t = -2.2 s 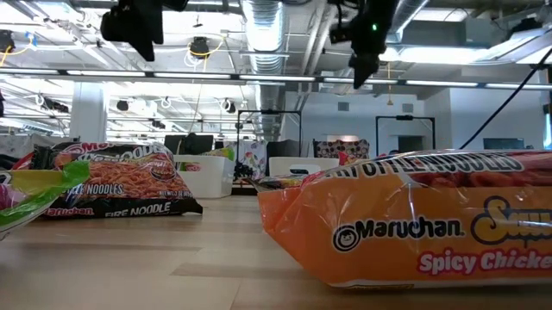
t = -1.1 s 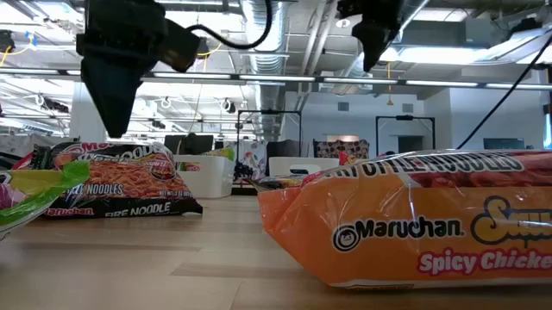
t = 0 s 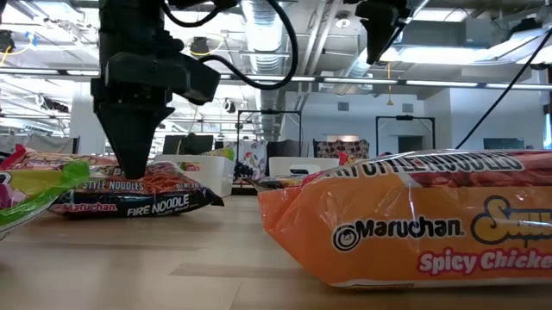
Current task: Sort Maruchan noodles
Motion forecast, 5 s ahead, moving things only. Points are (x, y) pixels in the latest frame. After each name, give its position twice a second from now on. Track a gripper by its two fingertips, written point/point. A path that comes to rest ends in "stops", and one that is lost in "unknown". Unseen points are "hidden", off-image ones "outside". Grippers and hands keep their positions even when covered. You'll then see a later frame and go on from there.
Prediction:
black Maruchan Fire Noodle packet: (135, 189) (160, 185) (180, 151) (204, 128) (230, 107) (255, 87) (264, 82) (272, 77) (274, 76) stops
robot's left gripper: (132, 193)/(134, 194) (171, 164)/(171, 164) (191, 129)/(191, 129) (235, 78)/(235, 78) (255, 66)/(255, 66) (259, 71)/(259, 71) (269, 63)/(269, 63) (278, 59)/(278, 59) (279, 59)/(279, 59) (279, 61)/(279, 61) (286, 57)/(286, 57)
robot's right gripper: (368, 66)/(374, 63) (368, 66)/(376, 63) (372, 55)/(381, 55) (358, 21)/(365, 30) (336, 0)/(338, 19) (327, 6)/(328, 25) (318, 24)/(317, 46) (310, 42)/(311, 65) (303, 54)/(305, 76) (299, 57)/(301, 81) (300, 70)/(300, 72)

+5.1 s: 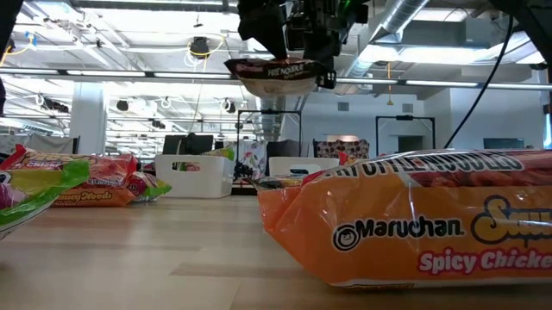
black Maruchan Fire Noodle packet: (278, 76) (299, 110) (306, 117) (307, 124) (298, 138) (298, 151) (297, 161) (298, 163) stops
robot's left gripper: (286, 57)/(286, 57) (280, 45)/(280, 45) (259, 36)/(259, 36) (214, 42)/(214, 42) (203, 41)/(203, 41) (198, 43)/(198, 43) (198, 44)/(198, 44) (197, 46)/(197, 46) (196, 47)/(196, 47) (181, 8)/(181, 8) (136, 22)/(136, 22)
robot's right gripper: (300, 70)/(300, 71) (307, 83)/(307, 83) (310, 91)/(310, 91) (309, 98)/(309, 98) (306, 124)/(306, 124) (301, 137)/(301, 137) (304, 148)/(304, 148) (309, 150)/(309, 149) (319, 139)/(318, 138) (334, 111)/(333, 114) (347, 89)/(346, 98)

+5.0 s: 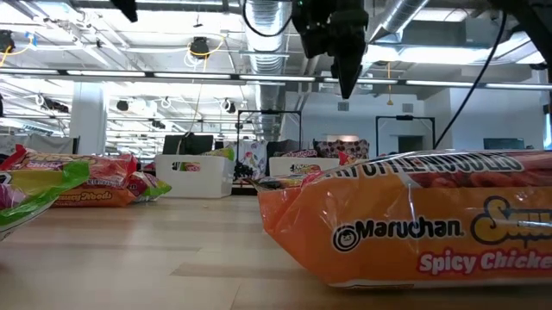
orange Maruchan Saucy Noods packet: (71, 179) (71, 179) (71, 179) (71, 179) (71, 179) (71, 179) (74, 181) (83, 184) (97, 184) (103, 175) (124, 133)
robot's left gripper: (136, 22)/(136, 22) (104, 33)/(104, 33) (90, 25)/(90, 25) (70, 16)/(67, 9) (75, 47)/(68, 34) (76, 103)/(69, 94) (79, 143)/(73, 139) (70, 178)/(67, 178) (81, 184)/(81, 183) (102, 158)/(102, 157) (130, 113)/(130, 113)
robot's right gripper: (347, 89)/(346, 98) (352, 66)/(353, 78) (401, 16)/(396, 38) outside outside outside outside outside outside outside (386, 13)/(386, 30)

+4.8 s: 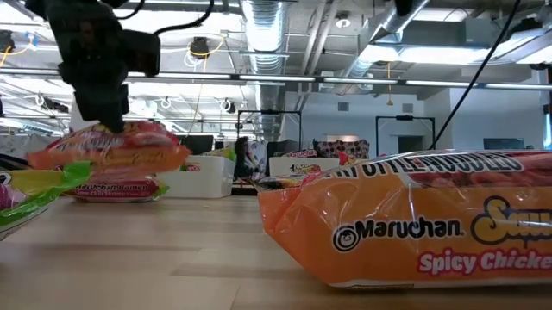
orange Maruchan Saucy Noods packet: (110, 152) (144, 105) (183, 66) (194, 73) (200, 79) (214, 66) (229, 53) (228, 50) (203, 74) (185, 164) (181, 183)
robot's left gripper: (122, 129)/(122, 129) (149, 82)/(149, 81) (177, 47)/(177, 47) (191, 54)/(191, 54) (196, 62)/(196, 62) (210, 50)/(210, 50) (223, 34)/(223, 34) (225, 30)/(225, 30) (226, 30)/(226, 30) (221, 38)/(221, 38) (193, 14)/(193, 14)
robot's right gripper: outside/(408, 16) (347, 16)/(347, 32) (318, 19)/(317, 34) (302, 29)/(300, 43) (284, 22)/(279, 40) (266, 27)/(266, 49) (255, 16)/(257, 41) (246, 17)/(251, 41) (226, 51)/(233, 70) (228, 50)/(230, 58) (214, 31)/(213, 51)

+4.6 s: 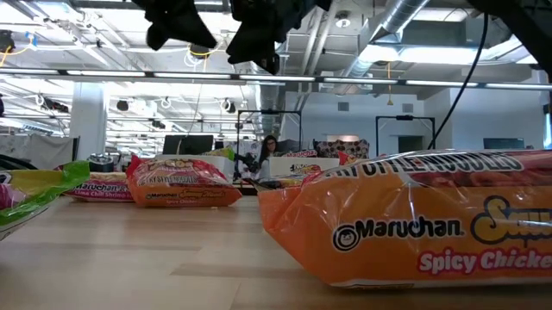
orange Maruchan Saucy Noods packet: (181, 183) (181, 183) (181, 183) (179, 183) (174, 185) (196, 177) (260, 153) (323, 130) (354, 133) (363, 155) (369, 168)
robot's left gripper: (215, 43)/(215, 43) (189, 9)/(189, 9) (185, 21)/(185, 21) (186, 28)/(186, 28) (185, 30)/(185, 30) stops
robot's right gripper: (229, 48)/(230, 59) (207, 38)/(206, 57) (187, 111)/(188, 122) (186, 170)/(186, 172) (193, 189)/(195, 189) (210, 168)/(210, 168) (261, 97)/(261, 97) (320, 93)/(320, 93) (360, 127)/(360, 127) (371, 148)/(371, 148) (371, 164)/(370, 162)

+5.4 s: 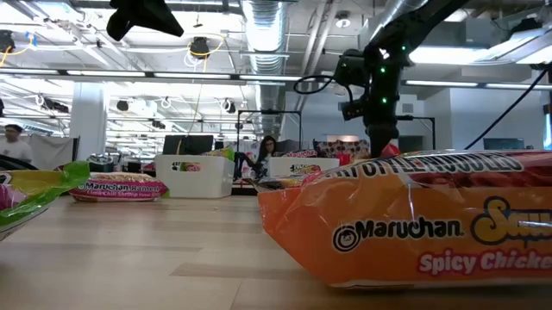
green-edged yellow and pink noodle packet: (22, 198) (22, 198) (22, 198) (22, 198) (22, 198) (22, 198) (22, 198) (22, 198) (24, 199) (29, 203) (35, 206)
robot's left gripper: (183, 32)/(183, 32) (181, 36)/(181, 36) (173, 45)/(177, 38) (164, 37)/(171, 19) (112, 46)/(114, 21) (36, 57)/(25, 28) outside outside outside outside outside
robot's right gripper: (371, 160)/(371, 155) (369, 143)/(369, 137) (382, 133)/(382, 129) (387, 122)/(386, 119) (394, 112)/(394, 112) (395, 98)/(399, 101) (400, 80)/(407, 88) (392, 67)/(403, 79) (381, 63)/(392, 76) stops

